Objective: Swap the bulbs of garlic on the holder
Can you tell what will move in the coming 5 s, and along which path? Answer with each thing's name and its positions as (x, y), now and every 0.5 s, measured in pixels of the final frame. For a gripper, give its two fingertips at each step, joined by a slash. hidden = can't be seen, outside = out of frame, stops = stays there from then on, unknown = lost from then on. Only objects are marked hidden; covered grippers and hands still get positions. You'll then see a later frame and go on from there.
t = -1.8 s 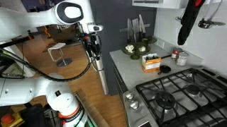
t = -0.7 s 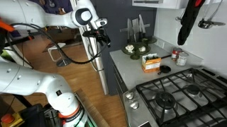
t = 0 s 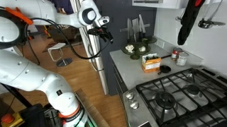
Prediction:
gripper: (113, 43)/(107, 42) (117, 41)/(112, 39) (127, 42)/(124, 39) (128, 42)/(125, 40) (129, 43)/(126, 41) (130, 44)/(127, 41) (131, 46)/(127, 44) (131, 48)/(128, 45) (131, 48)/(128, 46) (132, 48)/(129, 46) (132, 46)/(129, 45)

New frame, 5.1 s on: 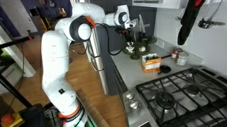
gripper: (131, 45)/(129, 43) (129, 41)/(126, 40) (129, 45)/(126, 44) (132, 42)/(128, 40) (134, 39)/(130, 37) (138, 41)/(135, 38) (145, 45)/(142, 43) (146, 47)/(143, 44) (145, 49)/(142, 46) stops

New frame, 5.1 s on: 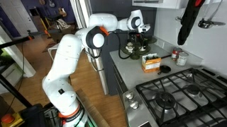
white garlic bulb: (142, 48) (140, 43) (135, 46) (134, 45) (134, 45) (135, 45) (135, 46) (135, 45) (136, 45) (136, 44) (136, 42)
gripper: (145, 49)/(143, 47) (144, 44)/(141, 42) (137, 44)/(134, 42) (137, 45)/(134, 43) (138, 45)/(133, 41) (138, 46)/(132, 43) (139, 45)/(132, 43) (139, 46)/(133, 45) (138, 46)/(134, 45) (140, 43)/(135, 42) (140, 40)/(136, 39)

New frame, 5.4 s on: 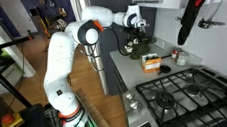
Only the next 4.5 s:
white garlic bulb: (136, 41) (133, 43) (131, 45) (129, 45) stops
gripper: (139, 42)/(136, 41) (137, 43)/(134, 41) (134, 46)/(131, 44) (132, 46)/(129, 44) (132, 47)/(129, 44) (132, 47)/(129, 45) (132, 48)/(129, 45) (133, 47)/(129, 43) (136, 42)/(130, 39) (134, 36)/(128, 34)

